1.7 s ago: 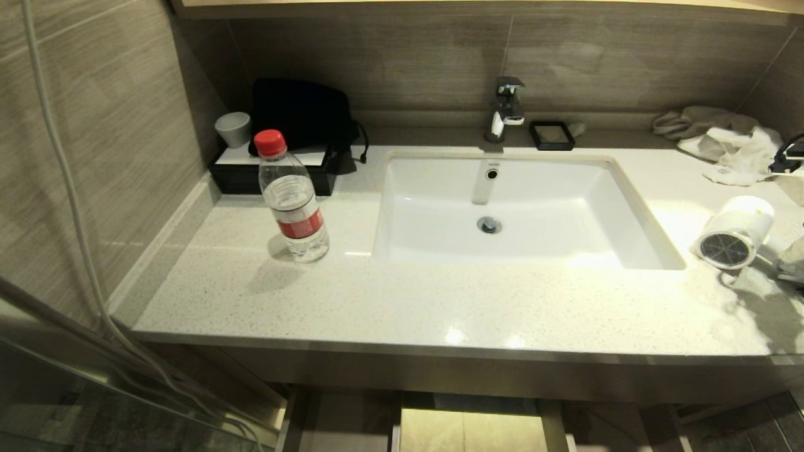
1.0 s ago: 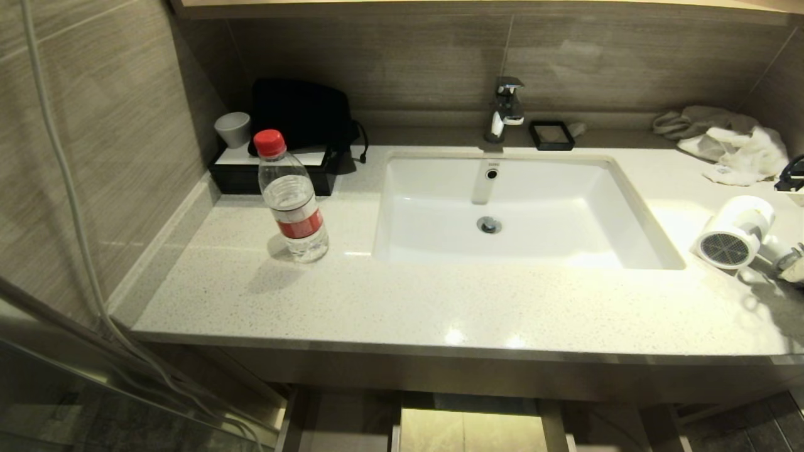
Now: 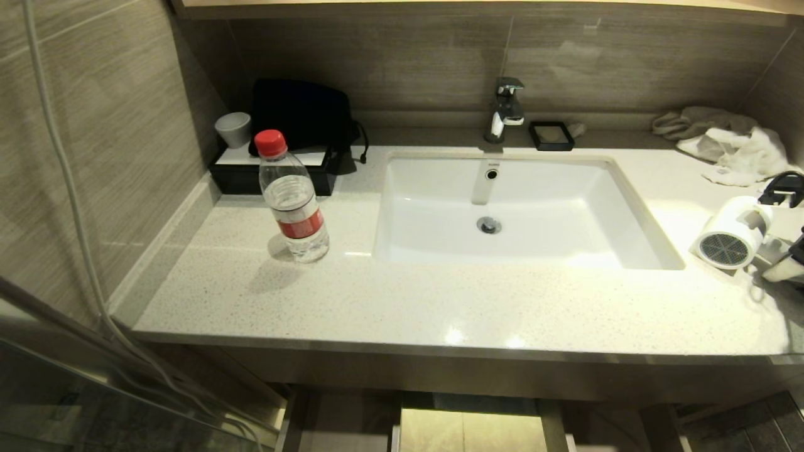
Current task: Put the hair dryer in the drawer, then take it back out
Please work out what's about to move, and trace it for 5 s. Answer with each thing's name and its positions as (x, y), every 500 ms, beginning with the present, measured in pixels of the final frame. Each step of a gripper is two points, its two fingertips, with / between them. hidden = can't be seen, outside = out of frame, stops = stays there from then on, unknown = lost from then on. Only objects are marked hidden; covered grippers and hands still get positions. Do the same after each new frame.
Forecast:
white hair dryer: (751, 241) (759, 232) (775, 206) (790, 178) (795, 211) (797, 266) (799, 322) (799, 365) (797, 384) (794, 401) (792, 413)
wide wooden drawer: (484, 437) (484, 437) (484, 437) (484, 437) (483, 436) (481, 432) (480, 427) (478, 422) (478, 416) (478, 412) (481, 408)
robot's right gripper: (768, 276)/(788, 253) (775, 268)/(787, 252) outside outside outside outside outside outside outside outside outside

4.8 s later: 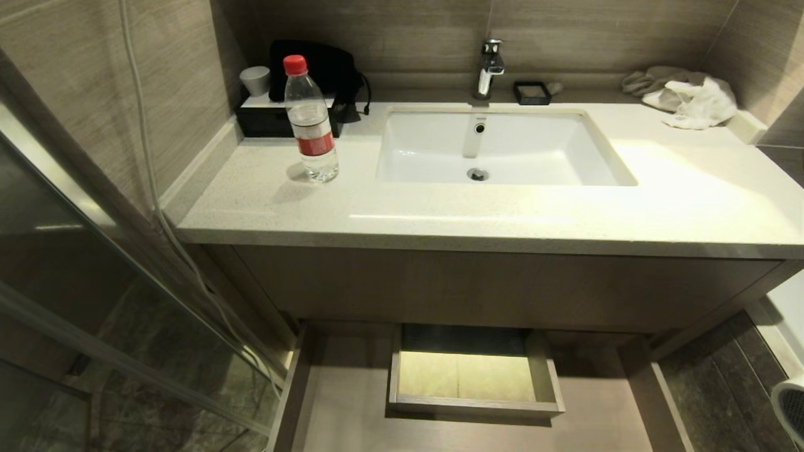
white hair dryer: (793, 409) (792, 419) (791, 428) (792, 427) (785, 402) (753, 363) (724, 356) (705, 361) (676, 360) (663, 367) (652, 372)
wide wooden drawer: (479, 411) (484, 404) (489, 397) (493, 391) stops
robot's right gripper: outside outside outside outside outside (764, 415)/(801, 406) (712, 361)/(742, 354) (697, 363)/(722, 356) (670, 359)/(692, 352) (658, 370)/(677, 363) (643, 369)/(660, 361)

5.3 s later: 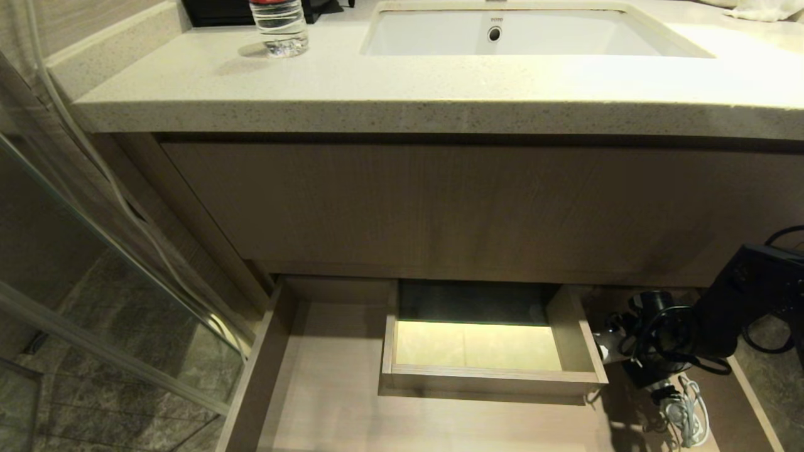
robot's right gripper: (639, 374)/(656, 366) (636, 377)/(664, 364) (661, 342)/(699, 327) (772, 335)/(774, 334) outside outside outside outside outside outside outside

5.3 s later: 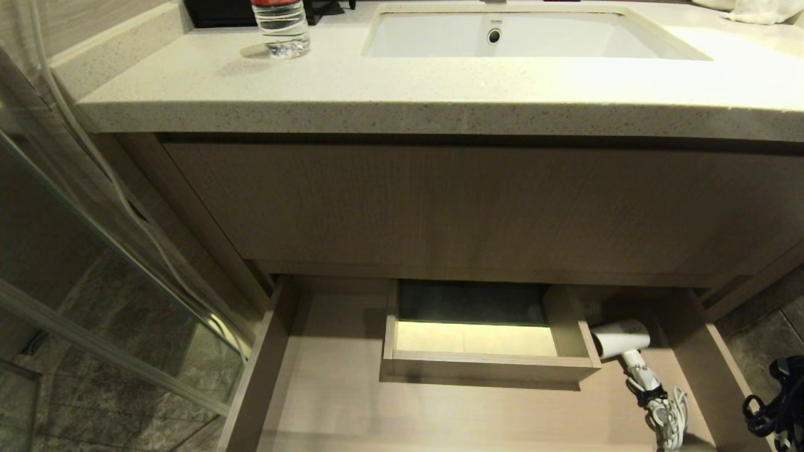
white hair dryer: (636, 363) (631, 351) (619, 320) hidden hidden hidden hidden hidden hidden hidden hidden
wide wooden drawer: (494, 380) (493, 369) (491, 348) (490, 330) (490, 314) (490, 302) stops
robot's right gripper: outside outside (785, 418)/(787, 417) (737, 341)/(739, 340) (740, 344)/(742, 344) (725, 340)/(727, 339) (730, 311)/(732, 311) outside outside outside outside

